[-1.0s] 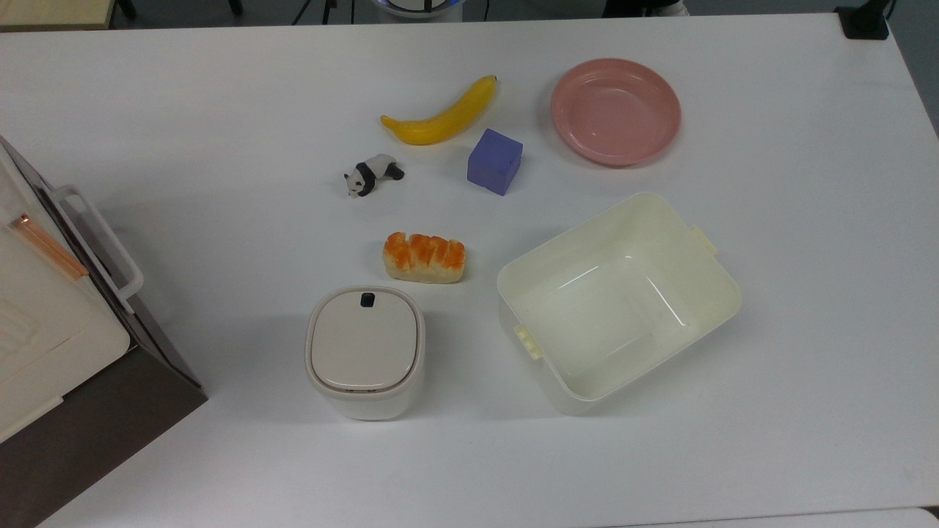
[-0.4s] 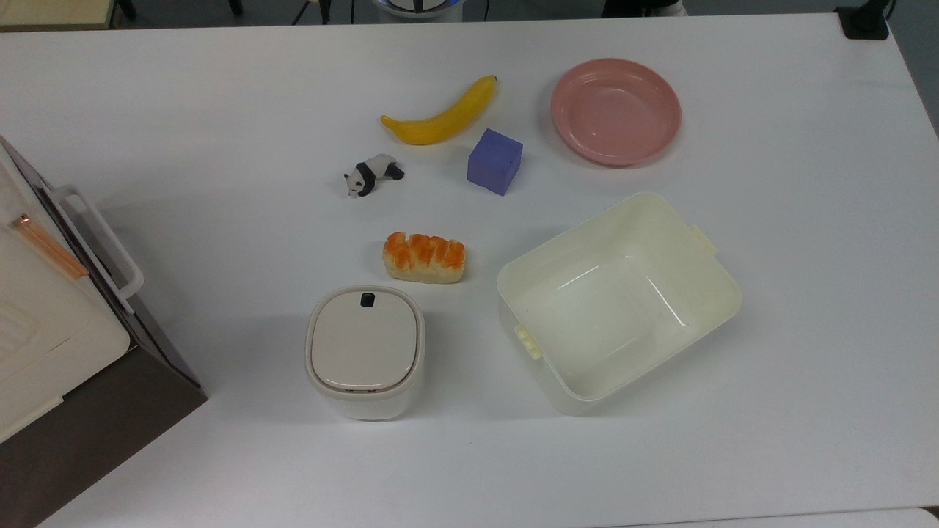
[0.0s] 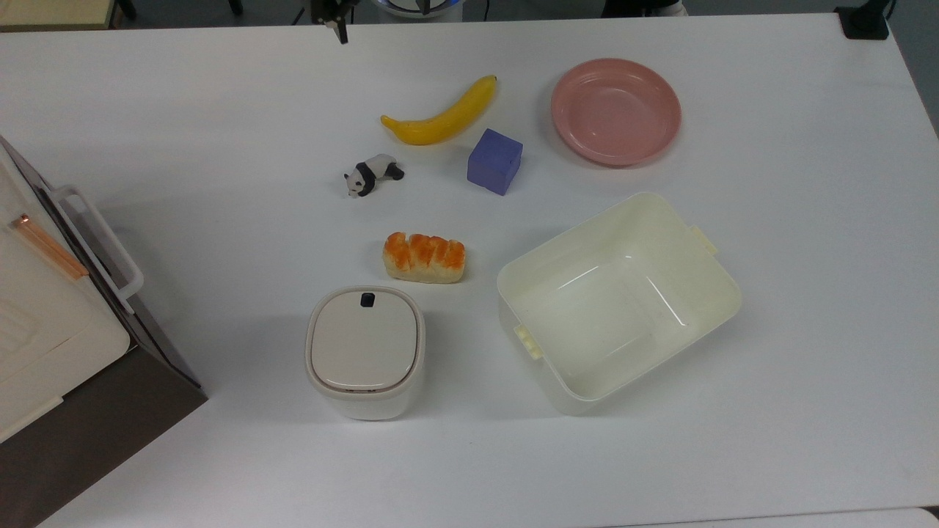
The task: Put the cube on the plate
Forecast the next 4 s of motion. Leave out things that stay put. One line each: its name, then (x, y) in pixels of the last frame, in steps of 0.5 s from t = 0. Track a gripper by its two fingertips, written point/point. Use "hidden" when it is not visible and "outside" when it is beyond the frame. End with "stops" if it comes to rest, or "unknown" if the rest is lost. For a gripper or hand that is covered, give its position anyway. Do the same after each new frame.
purple cube: (494, 161) (494, 161) (494, 161) (498, 157) (517, 137) (603, 94) (613, 107) stops
gripper: (343, 36)/(418, 12) (408, 95)/(455, 52) (462, 146)/(487, 99) (478, 174)/(491, 136) (498, 151)/(507, 121) (593, 101)/(596, 72) (615, 101)/(621, 57) (579, 95)/(605, 52) (473, 94)/(535, 63)

